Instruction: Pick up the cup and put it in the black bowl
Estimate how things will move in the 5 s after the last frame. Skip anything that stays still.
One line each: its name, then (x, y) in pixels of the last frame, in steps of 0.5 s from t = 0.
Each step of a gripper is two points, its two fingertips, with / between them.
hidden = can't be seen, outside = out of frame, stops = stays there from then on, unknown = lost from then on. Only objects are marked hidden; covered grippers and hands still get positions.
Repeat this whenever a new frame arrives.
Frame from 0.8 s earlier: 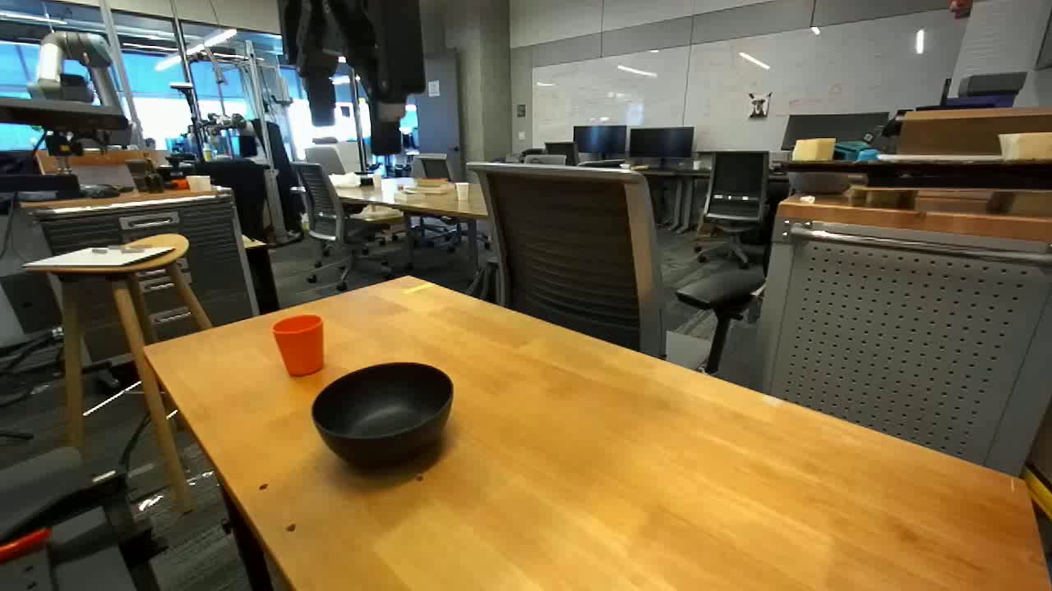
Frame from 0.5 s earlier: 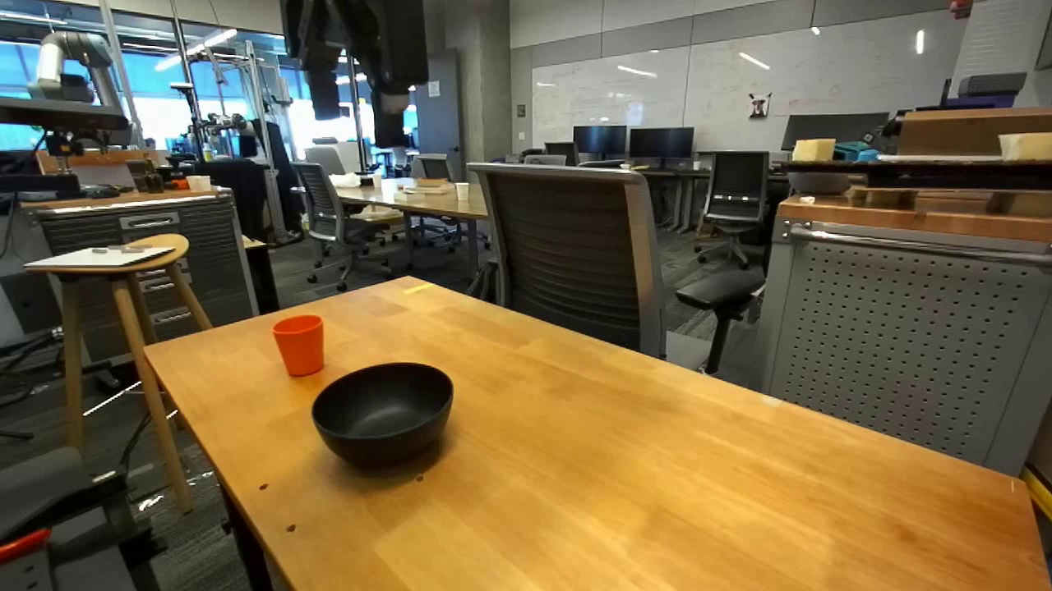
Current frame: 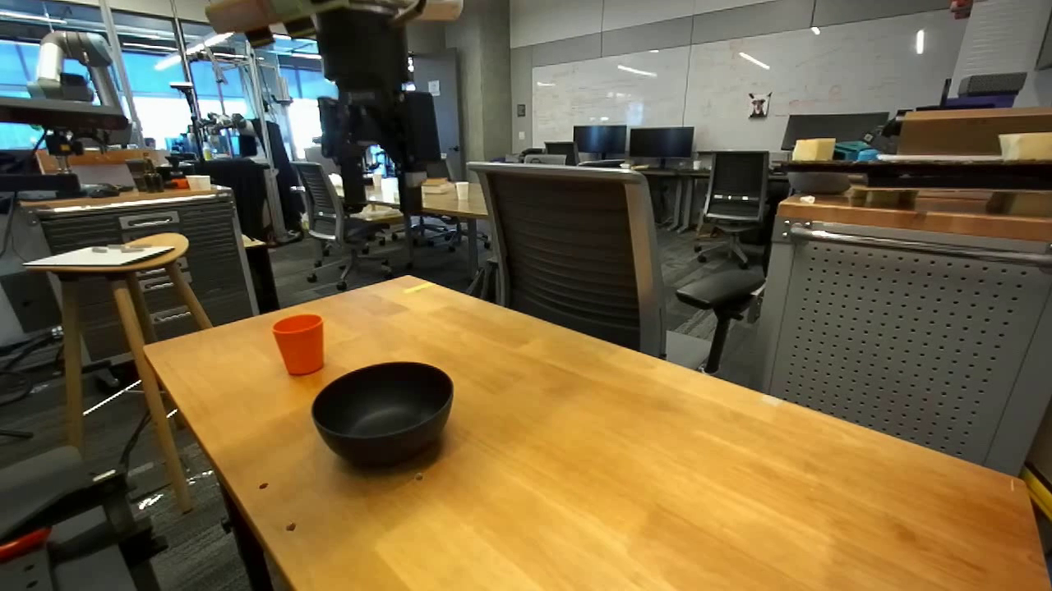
orange cup: (299, 345) (299, 345) (299, 345) (299, 345) (299, 345) (299, 345) (327, 335) (409, 307) (375, 373) (373, 405) (376, 405)
gripper: (412, 212)/(359, 204) (387, 264)/(339, 264) (370, 296)/(325, 293) (341, 328)/(300, 315) (336, 342)/(300, 328) (322, 347)/(307, 341) (343, 333)/(341, 332) (426, 298)/(425, 298) (388, 364)/(386, 363) (393, 411)/(384, 403) (440, 318)/(401, 307)

